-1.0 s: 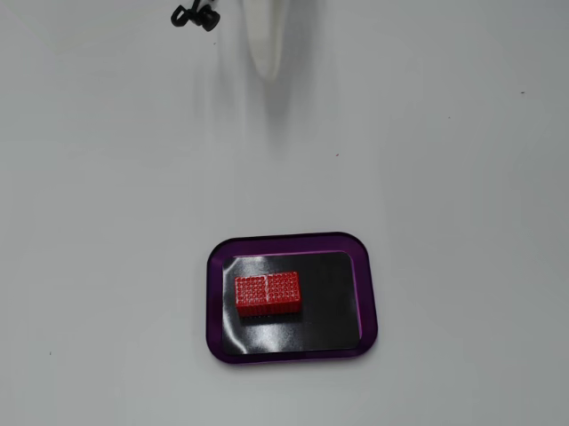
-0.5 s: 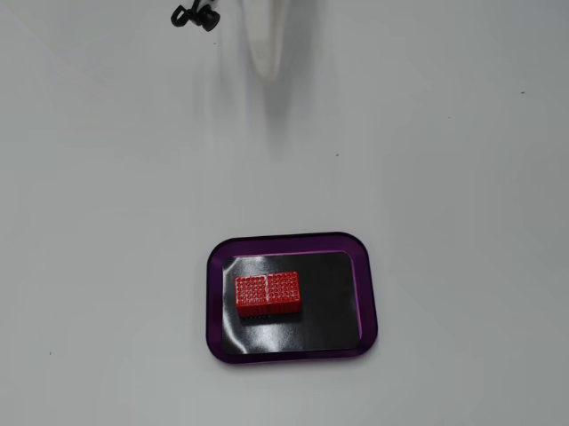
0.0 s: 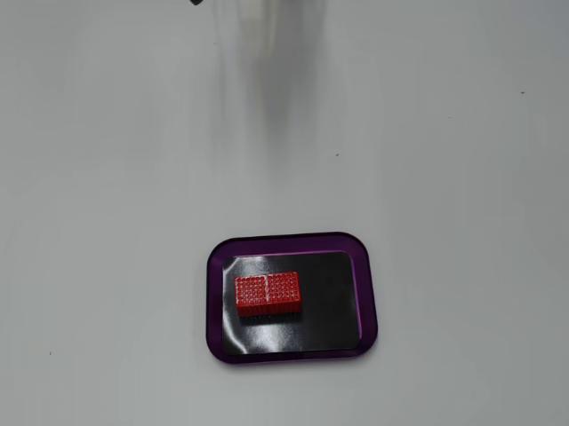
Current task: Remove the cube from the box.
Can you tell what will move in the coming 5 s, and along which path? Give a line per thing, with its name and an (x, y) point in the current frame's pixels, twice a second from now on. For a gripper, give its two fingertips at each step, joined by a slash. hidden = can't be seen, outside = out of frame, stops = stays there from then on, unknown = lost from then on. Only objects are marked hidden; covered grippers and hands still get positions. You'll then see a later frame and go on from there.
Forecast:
red block: (269, 294) (269, 294) (269, 294) (269, 294) (269, 294) (269, 295) (267, 285) (259, 218) (259, 169) (270, 146) (273, 145)
white robot gripper: (256, 50)/(263, 56) (253, 192)/(262, 208) (246, 298)/(262, 246) (248, 312)/(263, 255) (249, 328)/(264, 268) (253, 334)/(265, 282) (255, 312)/(265, 274) (247, 245)/(258, 206) (247, 194)/(258, 157) (260, 167)/(267, 135) (264, 164)/(271, 130)

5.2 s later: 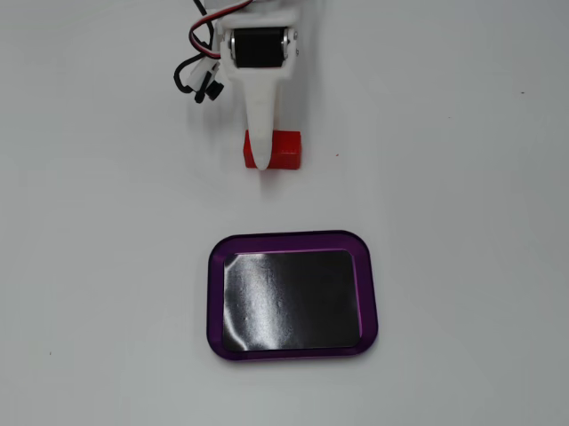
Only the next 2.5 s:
white robot gripper: (262, 170)/(270, 132) (256, 82)/(263, 65) (245, 40)/(265, 54) (239, 57)/(270, 79) (253, 70)/(270, 80) (263, 75)/(269, 79)

